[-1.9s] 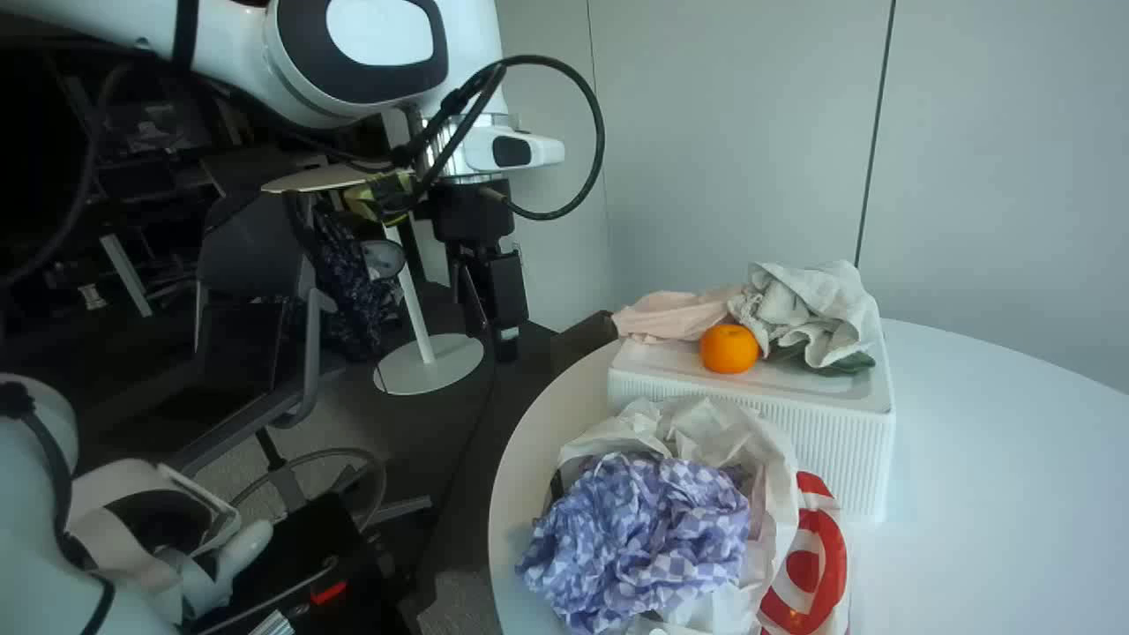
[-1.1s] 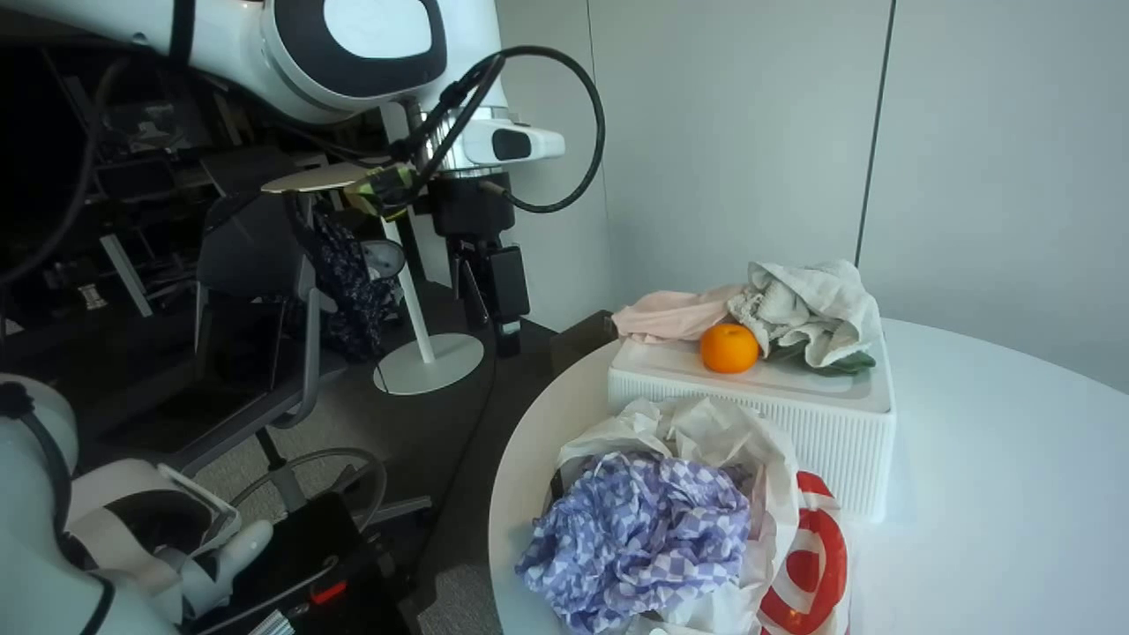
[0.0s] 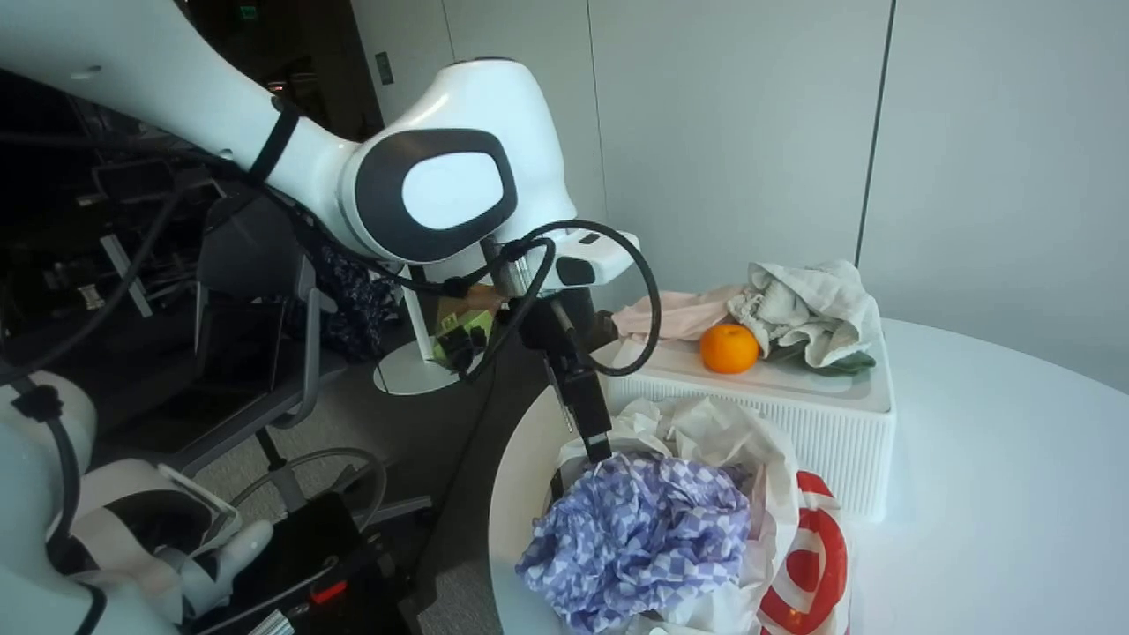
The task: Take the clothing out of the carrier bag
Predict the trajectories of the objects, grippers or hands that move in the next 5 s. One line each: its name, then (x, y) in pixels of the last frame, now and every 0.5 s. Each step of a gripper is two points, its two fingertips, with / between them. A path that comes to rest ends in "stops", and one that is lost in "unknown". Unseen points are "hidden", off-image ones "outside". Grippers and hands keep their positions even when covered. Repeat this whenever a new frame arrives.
purple checkered cloth: (637, 538) (637, 538) (637, 538) (638, 538) (637, 541) (658, 477) (663, 338) (618, 202) (642, 204) (675, 277) (679, 304)
gripper: (601, 453)/(579, 410) (591, 554)/(576, 499) (625, 561)/(608, 502) (630, 546)/(617, 510) (626, 531)/(623, 526) (668, 426)/(666, 422) (679, 200)/(677, 199) (609, 53)/(607, 54) (641, 66)/(639, 68) (693, 220)/(690, 221) (683, 288)/(678, 285)

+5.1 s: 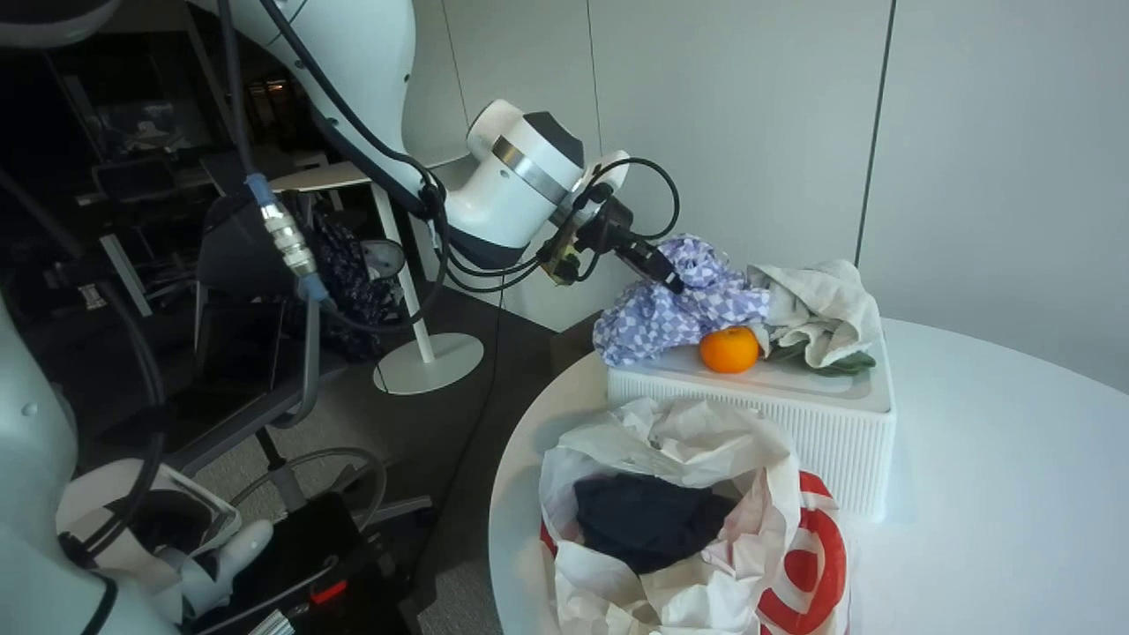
dark navy garment: (649, 519) (649, 519) (649, 519) (649, 519) (649, 519) (649, 519) (649, 519) (655, 524) (663, 526) (663, 501) (663, 475)
gripper: (681, 288)/(674, 285) (681, 208)/(659, 200) (720, 180)/(700, 189) (698, 346)/(678, 348) (621, 552)/(597, 516) (604, 518)/(579, 478) (655, 509)/(617, 474) (704, 555)/(658, 517) (702, 558)/(675, 535) (691, 562)/(685, 556) (662, 491)/(657, 487)

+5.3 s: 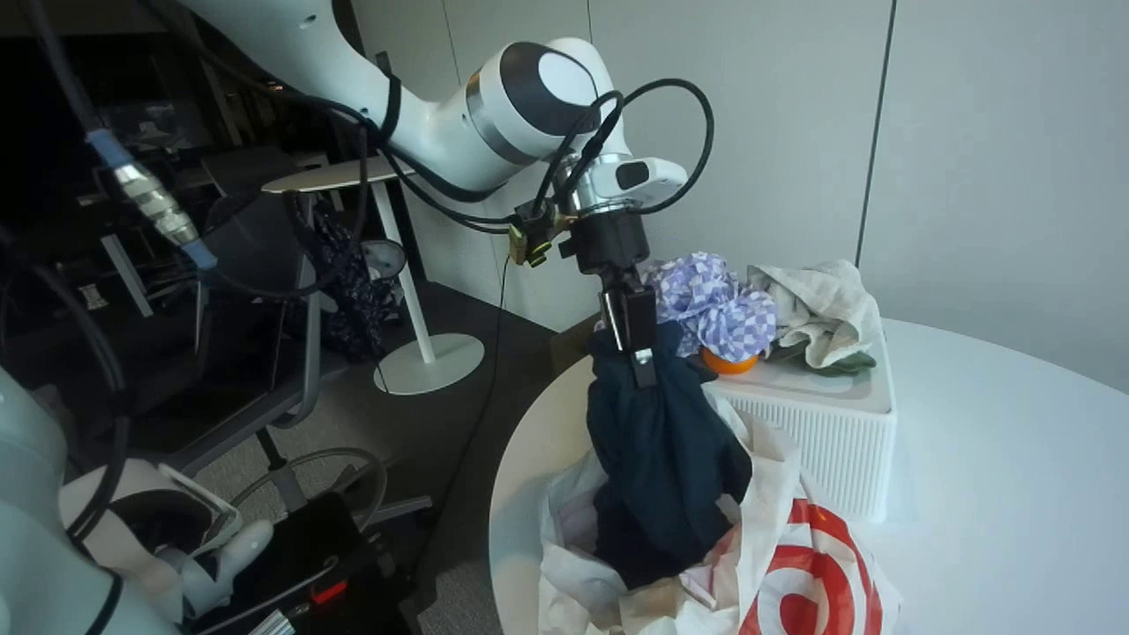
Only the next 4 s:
purple checkered cloth: (684, 314) (684, 314) (684, 314) (684, 314) (684, 318) (682, 326) (679, 335) stops
dark navy garment: (663, 459) (657, 328) (651, 201) (658, 103) (714, 118) (719, 202) (706, 302) (698, 318) (694, 319)
gripper: (651, 390)/(647, 389) (670, 194)/(667, 197) (641, 25)/(638, 29) outside outside (731, 130)/(728, 131) (706, 285)/(702, 284) (688, 323)/(679, 320) (666, 206)/(640, 203)

